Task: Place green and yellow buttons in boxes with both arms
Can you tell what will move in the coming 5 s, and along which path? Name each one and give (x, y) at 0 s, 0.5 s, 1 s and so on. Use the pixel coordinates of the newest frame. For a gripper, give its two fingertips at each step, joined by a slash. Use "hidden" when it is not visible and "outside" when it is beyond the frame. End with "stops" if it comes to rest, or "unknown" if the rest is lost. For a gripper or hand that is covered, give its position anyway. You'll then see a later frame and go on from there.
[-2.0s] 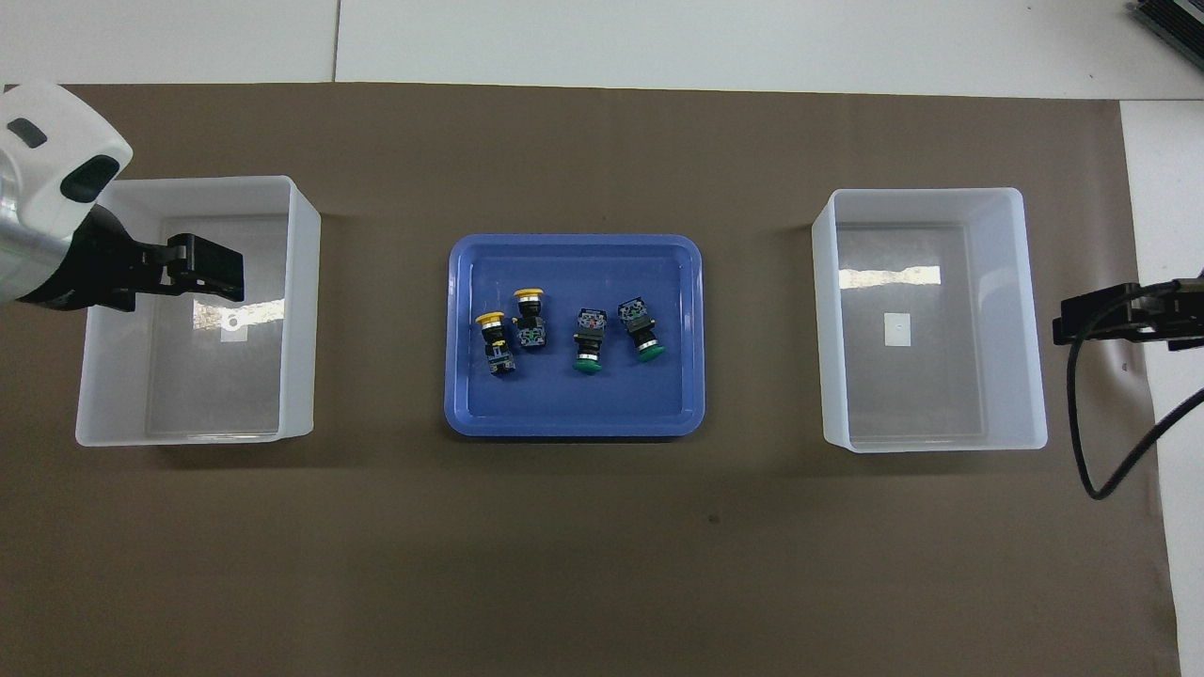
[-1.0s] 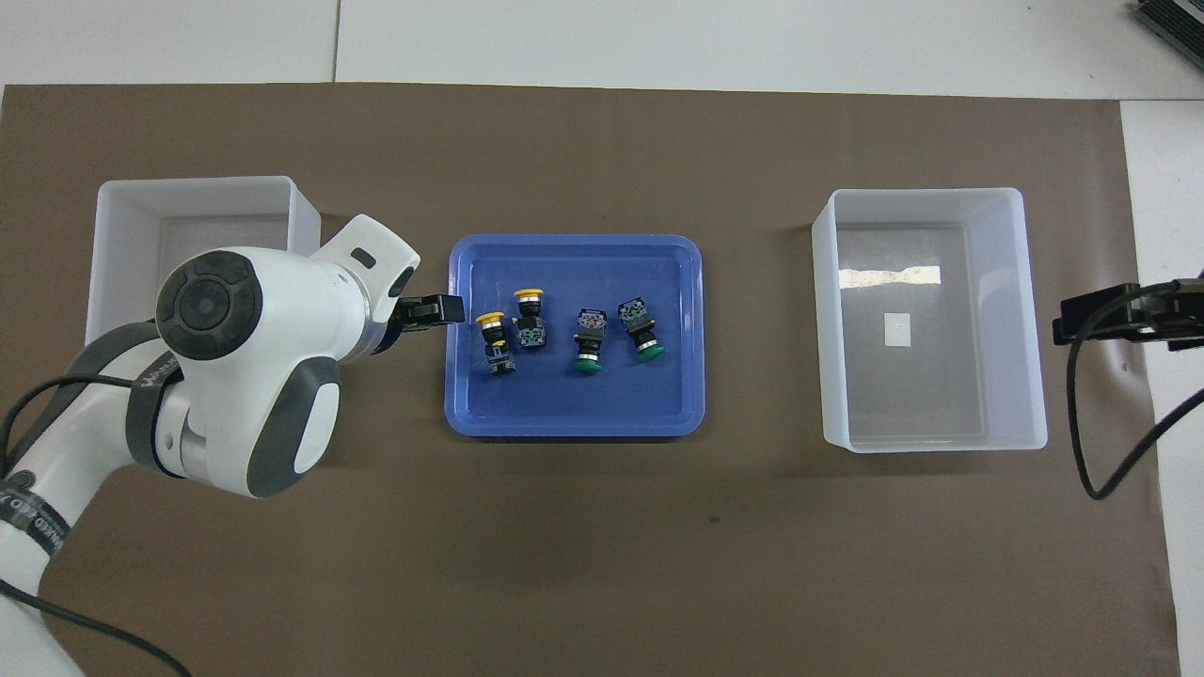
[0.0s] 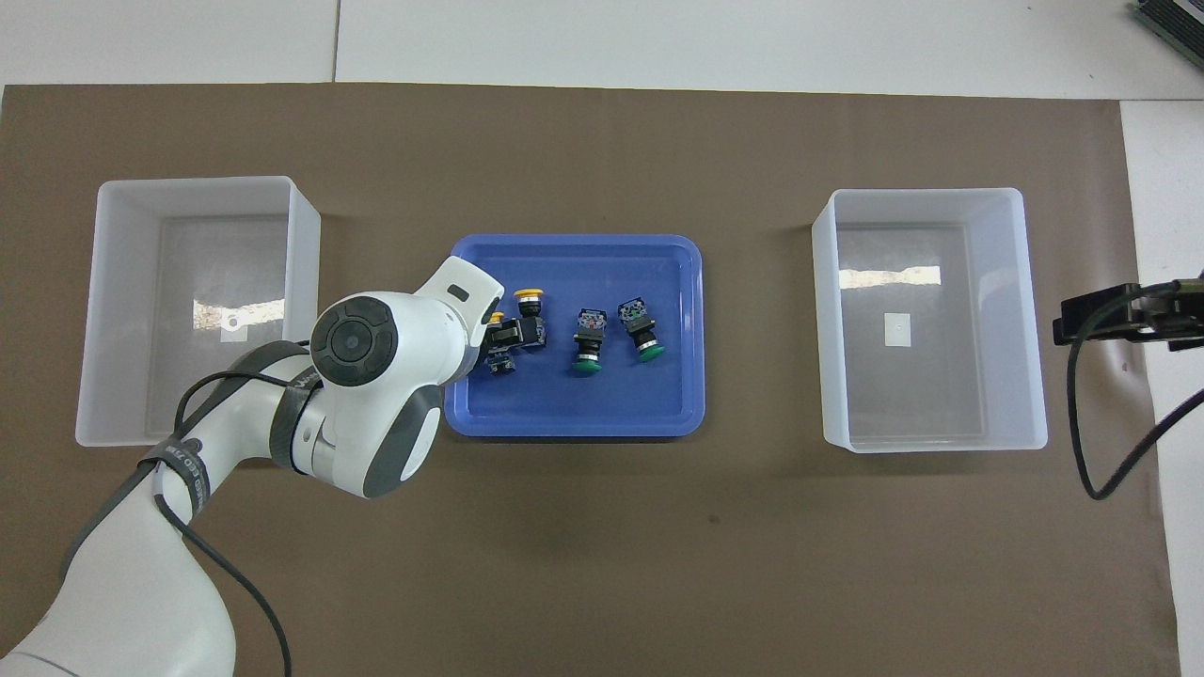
yellow button: (495, 342) (492, 340) (472, 322) (431, 293) (267, 260) (234, 289) (254, 314) (254, 314) (254, 314) hidden (254, 314)
green button: (640, 329) (640, 329) (640, 329) (640, 329) (640, 329) (640, 329) (640, 329) (640, 329) (638, 329) (633, 329) (712, 291)
robot's left gripper: (519, 332)/(456, 347) (526, 341)/(466, 356) (510, 347)/(486, 353) (451, 300)/(425, 309) (279, 260)/(250, 267) (243, 297)/(216, 300) (264, 310)/(212, 313) (281, 259)/(208, 275) (422, 242)/(367, 292) (466, 253)/(459, 324) (500, 287)/(509, 355)
robot's right gripper: (1171, 337)/(1063, 331) (1171, 337)/(1063, 331) (1171, 337)/(1063, 331) (1171, 337)/(1063, 331) (1167, 338)/(1060, 332) (1016, 287)/(924, 291) (766, 271)/(694, 287) (683, 307)/(624, 334) (663, 326)/(620, 349) (653, 328)/(630, 340) (716, 284)/(688, 294)

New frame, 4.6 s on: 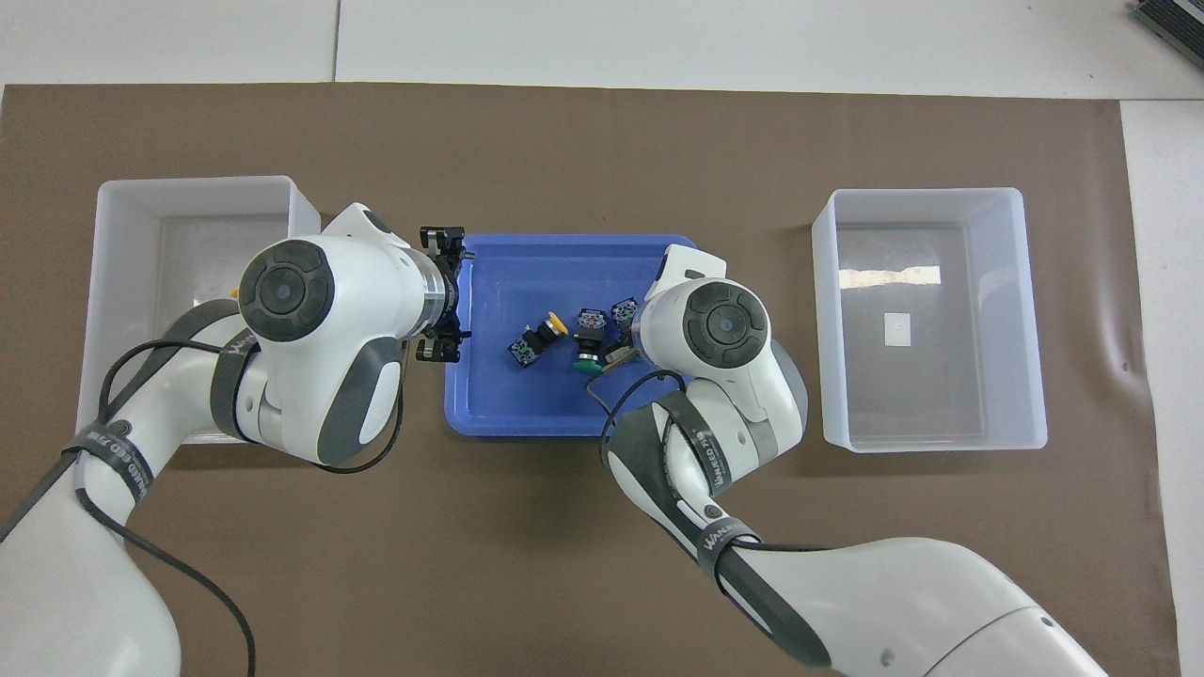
yellow button: (538, 338) (538, 338) (538, 338) (543, 346) (527, 321) (411, 229) (279, 195) (171, 228) (151, 297) (178, 355) (198, 361)
green button: (632, 329) (739, 286) (926, 246) (907, 271) (899, 282) hidden (899, 282) stops
green button: (589, 338) (589, 338) (589, 338) (589, 338) (589, 338) (589, 338) (589, 338) (589, 338) hidden (657, 305) (867, 271)
robot's left gripper: (464, 255)/(462, 326) (509, 293)/(519, 360) (524, 310)/(541, 374) (534, 330)/(547, 375) (524, 315)/(533, 344) (400, 202)/(413, 234) (265, 176)/(268, 212) (167, 204)/(152, 235) (165, 283)/(135, 296) (195, 349)/(165, 352) (201, 341)/(149, 343)
robot's right gripper: (654, 327)/(631, 340) (746, 274)/(717, 283) (941, 252)/(912, 261) (932, 276)/(908, 288) (957, 251)/(898, 284) (833, 274)/(762, 278) (689, 306)/(620, 289) (622, 321)/(557, 311) (609, 334)/(570, 333) (662, 289)/(630, 288) (897, 260)/(863, 273)

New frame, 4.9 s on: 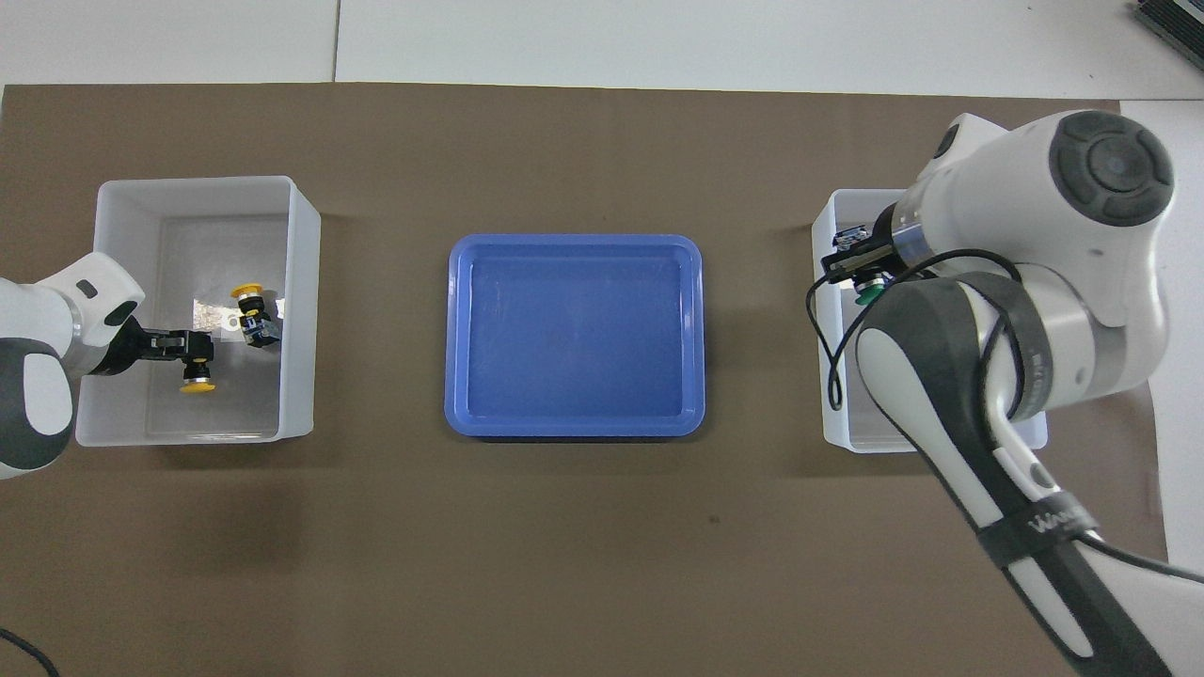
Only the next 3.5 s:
green button: (862, 263) (901, 314) (898, 332) (887, 344) stops
robot's left gripper: (203, 349)/(159, 351) (171, 293)/(106, 293) (204, 272)/(130, 274) (173, 312)/(85, 312) (194, 314)/(97, 318) (217, 300)/(129, 307) (198, 322)/(110, 332) (180, 315)/(78, 329)
robot's right gripper: (870, 256)/(836, 267) (924, 310)/(894, 324) (906, 330)/(876, 344) (954, 278)/(884, 297) (1048, 256)/(957, 257) (1167, 315)/(1058, 297) (1135, 325)/(1032, 306) (1151, 320)/(1047, 308)

